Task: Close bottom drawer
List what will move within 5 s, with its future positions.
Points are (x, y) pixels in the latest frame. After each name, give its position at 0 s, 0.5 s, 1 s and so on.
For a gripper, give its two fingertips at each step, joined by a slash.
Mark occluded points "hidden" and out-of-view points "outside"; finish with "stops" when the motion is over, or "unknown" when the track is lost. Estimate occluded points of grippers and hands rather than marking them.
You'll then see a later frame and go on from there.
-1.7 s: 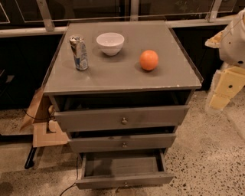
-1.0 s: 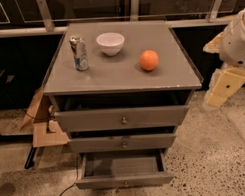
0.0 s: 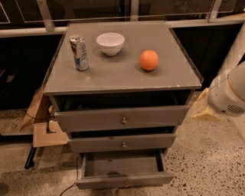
robot gripper: (191, 113)/(191, 117) (188, 126)/(188, 129) (183, 141)/(183, 144) (177, 156)/(177, 159) (171, 172)/(171, 175) (171, 174)/(171, 177) (171, 180)/(171, 183) (169, 184)/(170, 188) (168, 188)/(169, 191) (165, 191)/(167, 194) (162, 192)/(163, 194)

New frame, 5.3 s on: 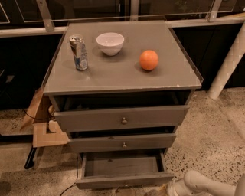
gray wooden drawer: (124, 169) (124, 169) (124, 169) (124, 169) (124, 169) (124, 169) (124, 166) (124, 162) (123, 158) (123, 155) (123, 153)
robot gripper: (159, 191)/(160, 194) (157, 191)/(158, 194) (155, 191)/(156, 194) (153, 190)/(154, 193) (152, 186)/(152, 189) (151, 183)/(151, 185) (150, 178)/(150, 181) (149, 174)/(149, 176) (148, 169)/(148, 171) (145, 166)/(145, 168) (143, 163)/(143, 165)

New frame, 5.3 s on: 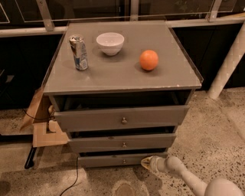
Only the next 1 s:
robot gripper: (142, 161)/(141, 163) (141, 163)/(141, 165) (142, 168)/(142, 170)

